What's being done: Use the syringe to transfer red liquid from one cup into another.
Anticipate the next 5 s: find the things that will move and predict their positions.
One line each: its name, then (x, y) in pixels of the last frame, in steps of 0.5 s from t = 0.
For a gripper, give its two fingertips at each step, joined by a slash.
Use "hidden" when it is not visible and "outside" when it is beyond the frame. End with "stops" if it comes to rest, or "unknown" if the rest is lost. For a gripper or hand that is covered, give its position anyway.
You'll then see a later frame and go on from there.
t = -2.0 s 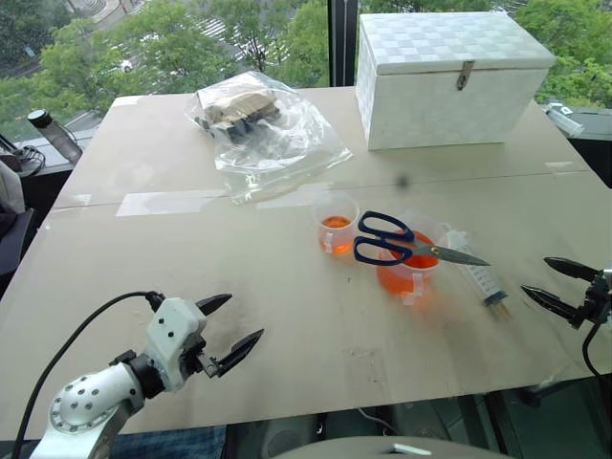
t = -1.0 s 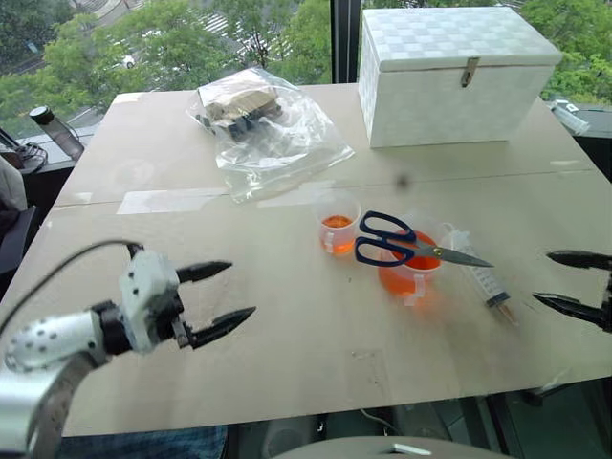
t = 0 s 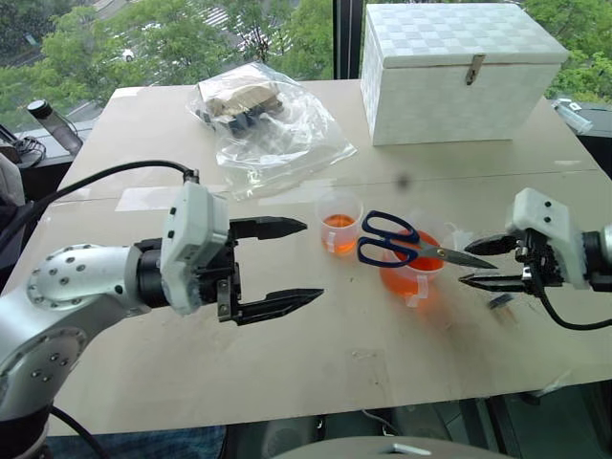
blue-handled scissors: (413, 247) (425, 204) (522, 165) (534, 201) hidden (534, 201) (534, 201) (534, 201) (534, 201) hidden (534, 201)
large clear plastic syringe: (477, 269) (477, 269) (477, 269) (477, 269) (477, 269) (477, 269) (477, 259) (471, 200) (445, 154) (425, 185) (419, 193)
left gripper: (308, 226)/(324, 291) (306, 219)/(323, 286) (315, 194)/(335, 267) (314, 189)/(334, 263) (309, 189)/(328, 261) (319, 183)/(339, 249) (323, 178)/(342, 246) (319, 135)/(342, 199) (333, 66)/(363, 121) (378, 84)/(402, 142) (417, 124)/(432, 169)
right gripper: (464, 249)/(458, 279) (469, 249)/(466, 257) (532, 213)/(527, 218) (521, 215)/(505, 225) (481, 216)/(459, 236) (452, 242)/(444, 256) (455, 228)/(448, 240) (458, 171)/(445, 180) (456, 117)/(427, 130) (442, 151)/(409, 165) (436, 162)/(401, 178)

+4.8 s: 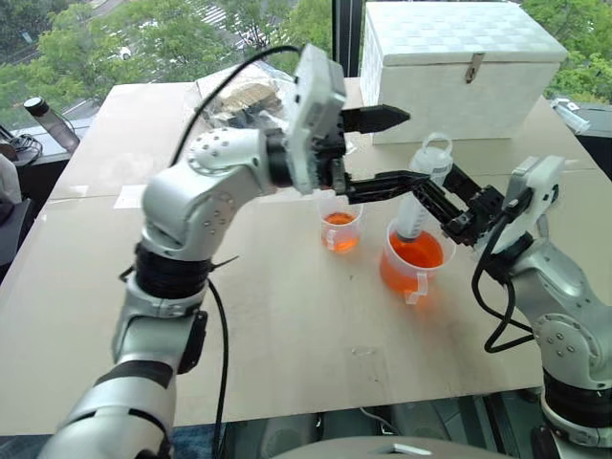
large clear plastic syringe: (422, 191) (415, 195) (417, 195) (425, 194) (425, 194) (420, 198) (432, 174) (395, 129) (350, 107) (336, 128) (331, 138)
left gripper: (410, 117)/(429, 177) (428, 135)/(435, 158) (442, 137)/(445, 145) (451, 131)/(454, 139) (454, 125)/(458, 133) (460, 67)/(474, 98) (407, 23)/(425, 59) (330, 21)/(349, 58) (284, 18)/(301, 55) (312, 33)/(329, 67) (341, 63)/(346, 78)
right gripper: (439, 160)/(404, 177) (431, 164)/(396, 180) (433, 165)/(398, 179) (439, 169)/(404, 181) (438, 175)/(404, 187) (432, 179)/(399, 191) (446, 155)/(411, 166) (410, 103)/(373, 114) (364, 84)/(328, 98) (345, 107)/(313, 124) (340, 119)/(308, 137)

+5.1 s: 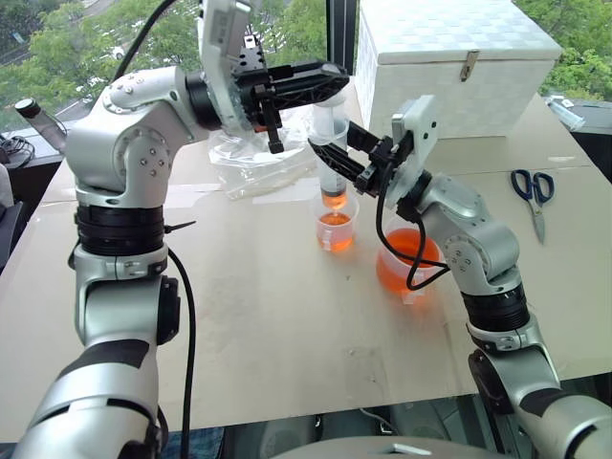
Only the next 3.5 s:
large clear plastic syringe: (331, 140) (328, 147) (325, 146) (334, 126) (440, 98) (485, 181) (472, 235) (469, 228)
left gripper: (346, 70)/(349, 79) (341, 82)/(345, 91) (338, 86)/(341, 94) (328, 66)/(351, 95) (259, 94)/(284, 125) (228, 177)/(252, 207) (235, 237)/(261, 266) (247, 264)/(274, 290)
right gripper: (339, 121)/(308, 139) (336, 123)/(305, 140) (332, 113)/(300, 131) (346, 94)/(313, 111) (458, 59)/(427, 70) (483, 148)/(465, 156) (476, 219)/(460, 232) (511, 236)/(488, 259)

